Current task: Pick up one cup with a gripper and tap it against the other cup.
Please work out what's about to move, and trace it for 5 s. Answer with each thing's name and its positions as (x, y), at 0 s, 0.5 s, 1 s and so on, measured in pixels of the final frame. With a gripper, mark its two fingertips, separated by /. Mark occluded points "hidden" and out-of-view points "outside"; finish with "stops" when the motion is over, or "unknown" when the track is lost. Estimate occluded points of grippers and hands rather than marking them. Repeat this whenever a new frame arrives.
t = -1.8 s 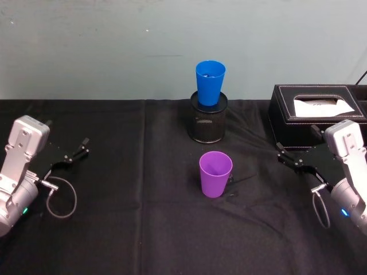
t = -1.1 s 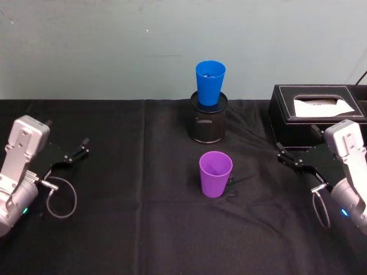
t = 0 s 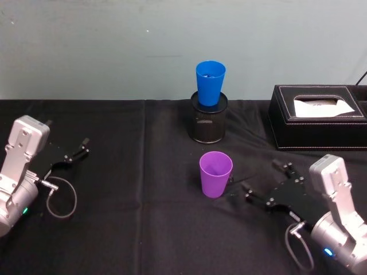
purple plastic cup: (216, 174) (216, 174) (216, 174) (219, 161) (224, 149) (228, 141) (229, 137) stops
right gripper: (243, 184)/(274, 162) (217, 180)/(246, 159) (199, 173)/(228, 154) (201, 156)/(231, 140) (205, 141)/(235, 127) (208, 132)/(238, 118) (209, 129)/(240, 115) stops

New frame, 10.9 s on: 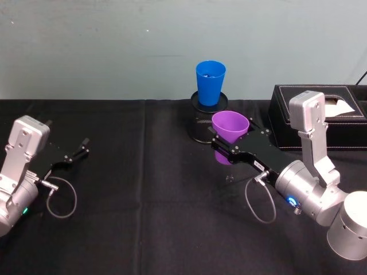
purple plastic cup: (229, 137) (229, 137) (229, 136) (227, 123) (223, 114) (219, 105) (216, 100) stops
right gripper: (209, 129)/(240, 115) (209, 129)/(240, 115) (209, 128)/(239, 113) (208, 114)/(237, 102) (204, 105)/(233, 94) (201, 96)/(230, 87) (199, 91)/(227, 81) stops

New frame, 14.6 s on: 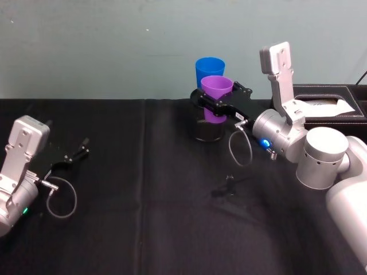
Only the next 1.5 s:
purple plastic cup: (216, 99) (215, 125) (215, 150) (214, 171)
right gripper: (198, 90)/(227, 81) (197, 116)/(226, 104) (196, 141)/(226, 128) (196, 162)/(225, 147)

